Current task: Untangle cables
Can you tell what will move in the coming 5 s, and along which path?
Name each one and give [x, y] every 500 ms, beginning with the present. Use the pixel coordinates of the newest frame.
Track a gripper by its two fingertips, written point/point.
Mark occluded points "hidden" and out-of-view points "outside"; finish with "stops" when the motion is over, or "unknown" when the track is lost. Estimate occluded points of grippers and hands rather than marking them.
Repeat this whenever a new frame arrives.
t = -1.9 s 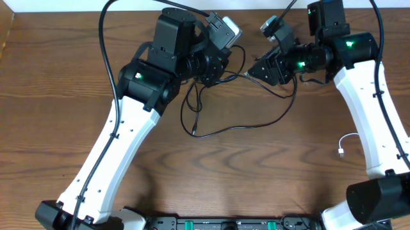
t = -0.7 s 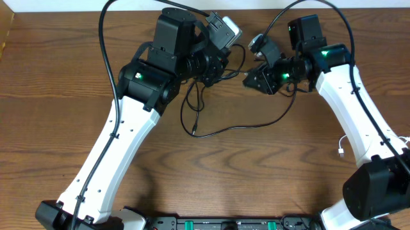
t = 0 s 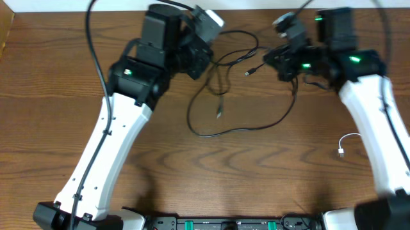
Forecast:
long black cable: [247, 64] [265, 77] [225, 78] [223, 81] [249, 92] [288, 105] stops
black cable with blue USB plug: [243, 99] [254, 102] stops
robot's left gripper: [206, 41]/[207, 42] [182, 37]/[183, 38] [163, 35]/[164, 36] [190, 41]/[191, 42] [245, 60]/[257, 78] [234, 51]/[255, 79] [209, 40]/[233, 65] [206, 49]/[229, 70] stops
robot's right gripper: [268, 56]/[268, 56] [346, 47]/[346, 47] [360, 49]/[360, 49] [284, 63]/[297, 57] [272, 68]/[285, 63] [284, 65]/[298, 61] [281, 71]/[297, 67] [270, 81]/[284, 77] [270, 82]/[284, 79] [270, 86]/[286, 84] [270, 91]/[286, 88]

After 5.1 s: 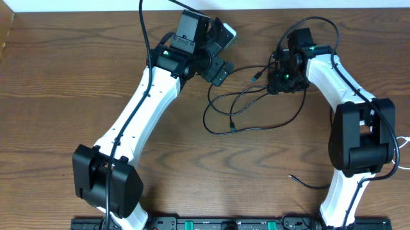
long black cable: [287, 107] [286, 107] [286, 107] [295, 106] [304, 101] [302, 96] [297, 92] [291, 89] [286, 88] [272, 89] [273, 90]
black cable with blue USB plug: [256, 102] [256, 101] [256, 100] [255, 99] [257, 97] [257, 98] [256, 101] [254, 109] [254, 110] [250, 113] [250, 114]
robot's left gripper: [207, 47]/[230, 68] [208, 47]/[230, 69] [209, 48]/[232, 69] [210, 48]/[232, 69] [210, 48]/[232, 69] [220, 51]/[240, 73] [228, 53]/[247, 76] [240, 57]/[256, 81] [251, 60]/[262, 85] [248, 62]/[257, 77] [243, 62]/[244, 64]
robot's right gripper: [269, 90]/[286, 87] [268, 89]/[286, 87] [276, 90]/[276, 90] [265, 89]/[265, 89] [290, 53]/[290, 53] [288, 53]/[288, 53] [275, 57]/[275, 57] [270, 60]/[270, 60] [261, 62]/[261, 62] [248, 66]/[248, 66] [248, 66]/[248, 66]

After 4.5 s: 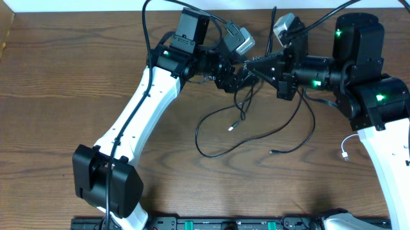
long black cable: [272, 89] [273, 90] [274, 90] [274, 89] [274, 89] [269, 88] [253, 78] [234, 66] [215, 54] [213, 62] [212, 69]
black cable with blue USB plug: [250, 113] [250, 114] [250, 115] [250, 115] [250, 114] [248, 116] [248, 113] [248, 108] [249, 103] [276, 106] [285, 116]
robot's left gripper: [248, 62]/[257, 77] [243, 62]/[244, 64] [246, 60]/[256, 75] [247, 60]/[256, 75] [250, 62]/[259, 77] [251, 61]/[259, 76] [238, 58]/[239, 58] [166, 40]/[167, 40] [114, 45]/[115, 45] [69, 68]/[70, 68] [78, 76]/[79, 76]
robot's right gripper: [248, 66]/[248, 66] [248, 66]/[248, 66] [249, 66]/[249, 66] [255, 63]/[255, 63] [255, 62]/[255, 62] [246, 66]/[246, 66] [244, 68]/[244, 68] [252, 61]/[252, 61] [286, 46]/[286, 46] [355, 41]/[355, 41] [409, 53]/[409, 53]

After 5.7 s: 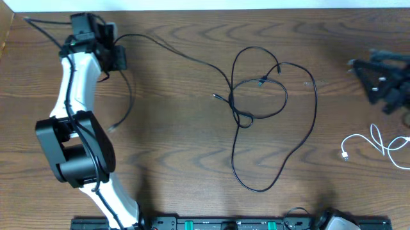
long black cable: [208, 80] [221, 80] [222, 80] [223, 80] [223, 79] [223, 78] [222, 75] [214, 80] [206, 81] [212, 79] [218, 77]
black cable with blue USB plug: [272, 125] [272, 125] [272, 125] [272, 125] [272, 124] [271, 124] [271, 123] [269, 119] [267, 116] stops
robot's left gripper: [120, 60]/[121, 60] [153, 44]/[154, 45] [166, 45]/[167, 46] [166, 45]/[167, 45] [168, 44]/[169, 45] [169, 43]/[170, 43] [167, 38]/[169, 38] [156, 35]/[182, 42] [189, 37]/[208, 50] [217, 45]/[234, 62] [228, 50]/[244, 68]
robot's right gripper: [351, 63]/[367, 56] [283, 84]/[297, 79] [258, 104]/[269, 102] [250, 122]/[260, 119] [247, 127]/[259, 124] [244, 124]/[255, 122] [247, 119]/[247, 119] [245, 96]/[245, 96] [249, 88]/[249, 88] [246, 81]/[246, 81] [254, 71]/[254, 71]

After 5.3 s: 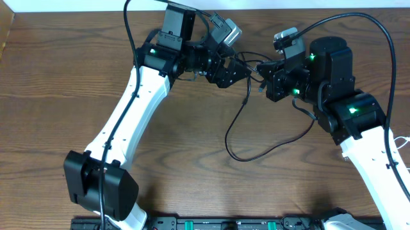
long black cable: [221, 75] [222, 75] [225, 78] [225, 79] [223, 79] [217, 79] [217, 88] [213, 91] [213, 90] [213, 89] [210, 88]
robot's left gripper: [236, 53]/[250, 73] [236, 54]/[251, 74] [231, 51]/[247, 71] [238, 53]/[252, 74] [241, 53]/[254, 75] [241, 54]/[242, 55] [235, 48]/[248, 64] [232, 49]/[243, 65] [233, 53]/[242, 69] [237, 57]/[244, 75] [241, 59]/[247, 78]
robot's right gripper: [258, 68]/[258, 68] [258, 67]/[258, 67] [264, 70]/[264, 70] [263, 73]/[263, 73] [253, 76]/[253, 76] [250, 78]/[250, 78] [251, 77]/[251, 77] [259, 73]/[259, 73] [267, 67]/[267, 67] [270, 62]/[270, 62] [260, 60]/[260, 60]

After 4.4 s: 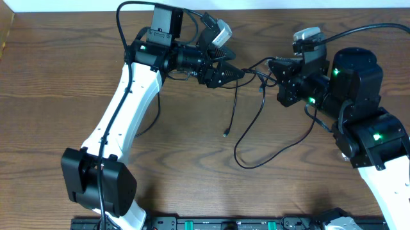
long black cable: [214, 89] [210, 88] [209, 88] [209, 89] [208, 89] [208, 88] [209, 87] [209, 85] [195, 74] [197, 76] [202, 78]
black cable with blue USB plug: [271, 115] [269, 112] [270, 113] [271, 114] [271, 115] [271, 114] [270, 113] [266, 111] [256, 99] [258, 101] [261, 106]
robot's left gripper: [236, 56]/[243, 74] [242, 59]/[248, 78] [233, 55]/[243, 72] [203, 44]/[215, 54] [222, 51]/[231, 65] [239, 58]/[245, 75] [247, 57]/[249, 62] [240, 51]/[241, 52] [198, 43]/[199, 43] [224, 56]/[225, 57] [228, 55]/[229, 55]
robot's right gripper: [270, 63]/[270, 63] [262, 59]/[262, 59] [256, 62]/[256, 62] [264, 62]/[264, 62] [271, 62]/[271, 62] [272, 60]/[272, 60] [267, 62]/[267, 62] [266, 62]/[266, 62] [270, 63]/[272, 61] [247, 62]/[259, 58] [250, 58]/[262, 55]

